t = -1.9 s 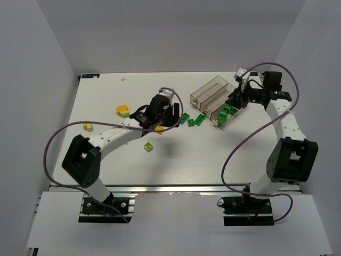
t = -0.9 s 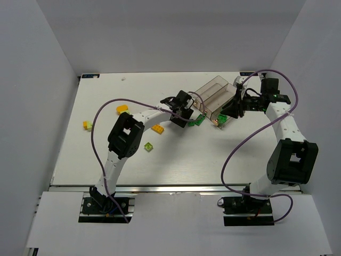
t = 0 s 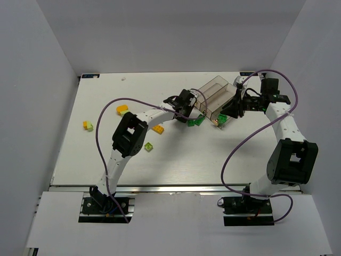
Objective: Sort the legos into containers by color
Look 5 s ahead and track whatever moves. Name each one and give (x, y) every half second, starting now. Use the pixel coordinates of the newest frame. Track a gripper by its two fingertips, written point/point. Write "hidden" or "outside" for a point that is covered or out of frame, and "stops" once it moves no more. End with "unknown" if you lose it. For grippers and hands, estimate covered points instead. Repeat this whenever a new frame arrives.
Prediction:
long dark green brick: hidden hidden (201, 108) (209, 107) (220, 105) (228, 106) (231, 107) (231, 107) hidden hidden (231, 107)
robot's left gripper: (179, 117)/(184, 119) (174, 121)/(179, 122) (190, 113)/(195, 113) (214, 113)/(218, 113) (221, 109)/(225, 109) (221, 110)/(229, 109) (219, 109)/(226, 108) (203, 110)/(212, 110) (163, 123)/(175, 122) (135, 139)/(148, 135) (135, 142)/(148, 137)
robot's right gripper: (220, 112)/(222, 108) (221, 111)/(222, 109) (224, 107)/(224, 107) (227, 100)/(227, 100) (228, 96)/(228, 96) (229, 95)/(229, 95) (228, 95)/(228, 95) (223, 101)/(226, 97) (198, 116)/(200, 108) (186, 120)/(190, 115) (187, 118)/(193, 114)

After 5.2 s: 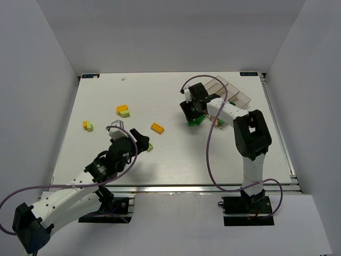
square dark green brick: (191, 123) (191, 123) (191, 123) (191, 124) (191, 124) hidden hidden hidden (242, 103) hidden hidden
robot's right gripper: (188, 120)/(196, 115) (187, 122)/(196, 117) (186, 123)/(194, 119) (185, 125)/(192, 121) (187, 126)/(191, 123) (188, 116)/(191, 111) (223, 106)/(228, 104) (228, 103)/(234, 102) (221, 107)/(226, 100) (215, 129)/(210, 113) (209, 128)/(201, 117)

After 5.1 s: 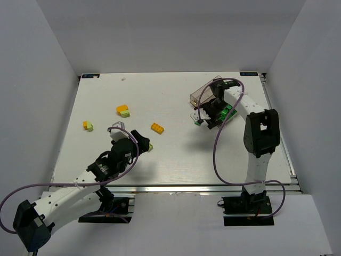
long dark green brick: (200, 119) hidden hidden hidden hidden hidden (223, 99) (227, 110) stops
robot's left gripper: (135, 144)/(148, 139) (134, 144)/(148, 139) (134, 144)/(147, 139) (134, 145)/(147, 139) (133, 145)/(146, 139) (131, 131)/(144, 120) (129, 130)/(142, 119) (126, 136)/(138, 125) (126, 138)/(139, 127) (128, 139)/(140, 128) (133, 142)/(145, 132)
robot's right gripper: (209, 128)/(201, 117) (204, 127)/(195, 117) (204, 124)/(195, 116) (202, 124)/(196, 119) (197, 131)/(193, 127) (190, 118)/(190, 112) (220, 102)/(224, 100) (223, 106)/(227, 104) (227, 105)/(231, 104) (227, 106)/(232, 104) (223, 106)/(234, 100)

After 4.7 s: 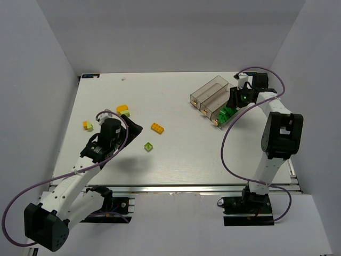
square lime green brick: (149, 147) (149, 147) (149, 147) (149, 147) (149, 147) (150, 146) (154, 143) (174, 128) (192, 114) (207, 104) (212, 103)
robot's left gripper: (129, 138)/(141, 127) (134, 144)/(146, 134) (140, 153)/(152, 142) (142, 152)/(155, 142) (143, 152)/(154, 144) (146, 148)/(154, 143) (147, 147)/(153, 144) (170, 131)/(176, 128) (195, 111)/(200, 109) (208, 104)/(213, 103) (212, 102)/(217, 100)
robot's right gripper: (227, 106)/(233, 104) (223, 104)/(234, 96) (211, 111)/(219, 101) (207, 114)/(211, 107) (206, 116)/(211, 108) (206, 116)/(211, 109) (206, 116)/(211, 110) (212, 105)/(212, 105) (214, 101)/(214, 101) stops

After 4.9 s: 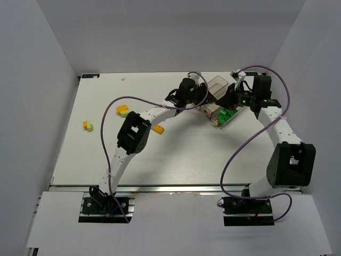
long orange brick: (157, 128) (157, 128) (157, 128) (157, 128) (157, 128) (157, 128) (158, 127) (168, 107) hidden hidden hidden
robot's left gripper: (212, 101)/(216, 100) (211, 100)/(219, 97) (195, 105)/(196, 105) (141, 127)/(154, 121) (123, 142)/(134, 133) (122, 145)/(133, 135) (122, 145)/(133, 135) (122, 145)/(133, 135) stops
robot's right gripper: (216, 102)/(216, 102) (216, 101)/(216, 101) (212, 106)/(216, 99) (180, 126)/(182, 118) (160, 132)/(167, 123) (154, 132)/(162, 122) (157, 129)/(160, 125) (169, 108)/(171, 103) (197, 93)/(199, 88) (202, 95)/(203, 89) (202, 95)/(204, 87)

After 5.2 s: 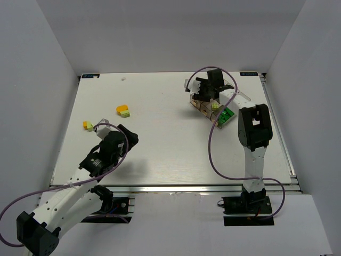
joined rounded orange and lime bricks: (123, 111) (123, 111) hidden (123, 111) (123, 111) (123, 111) (123, 111) (125, 113) (134, 114) (157, 126) (160, 125)
robot's left gripper: (124, 144)/(136, 135) (126, 144)/(138, 135) (122, 131)/(137, 123) (120, 117)/(133, 109) (117, 112)/(132, 107) (116, 114)/(130, 109) (115, 114)/(127, 109) (120, 115)/(131, 110) (133, 118)/(141, 109) (155, 129)/(161, 119) (158, 127)/(164, 117)
robot's right gripper: (202, 96)/(204, 85) (205, 96)/(208, 85) (198, 102)/(203, 90) (196, 116)/(197, 113) (195, 118)/(197, 115) (195, 118)/(197, 115) (195, 118)/(197, 114) (195, 119)/(197, 114) (182, 127)/(185, 122) (171, 125)/(176, 122) (163, 132)/(169, 129)

